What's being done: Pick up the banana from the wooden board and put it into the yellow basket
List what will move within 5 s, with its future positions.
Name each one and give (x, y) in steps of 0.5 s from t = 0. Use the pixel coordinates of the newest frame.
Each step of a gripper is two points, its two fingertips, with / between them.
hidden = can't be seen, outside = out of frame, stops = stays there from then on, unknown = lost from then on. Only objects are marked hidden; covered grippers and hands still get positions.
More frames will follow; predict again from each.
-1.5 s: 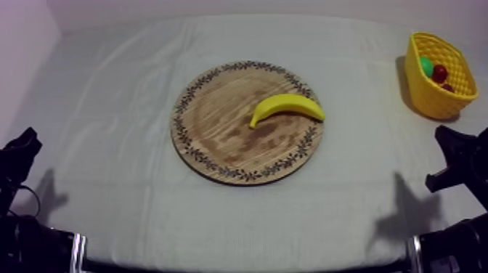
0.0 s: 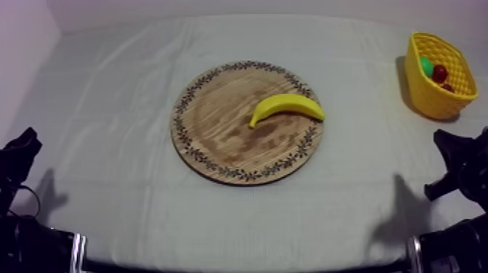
yellow banana: (287, 106) (287, 106) (287, 106) (287, 106) (287, 106) (287, 106) (287, 106) (287, 105) (294, 93) (337, 43) (403, 25)
robot's right gripper: (443, 142)/(443, 142) (446, 138)/(447, 137) (461, 71)/(461, 71) (410, 2)/(410, 1) (328, 3)/outside (303, 63)/(319, 26) (294, 97)/(307, 60) (289, 121)/(301, 87) (297, 105)/(302, 89) (347, 54)/(356, 42) (417, 33)/(430, 28)

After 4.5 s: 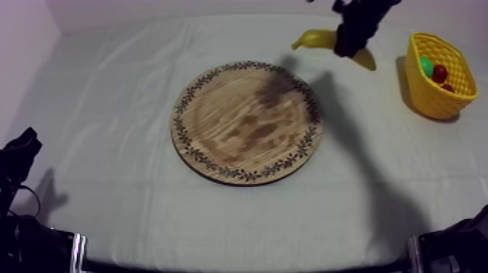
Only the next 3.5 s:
yellow banana: (337, 43) (403, 25) (433, 39) (439, 68) (437, 80) stops
robot's right gripper: (347, 54)/(356, 42) (417, 33)/(430, 28) (438, 46)/(452, 44) (447, 52)/(477, 53) (447, 48)/(477, 46) (460, 61)/(473, 58) (450, 128)/(451, 127) (440, 149)/(440, 149)

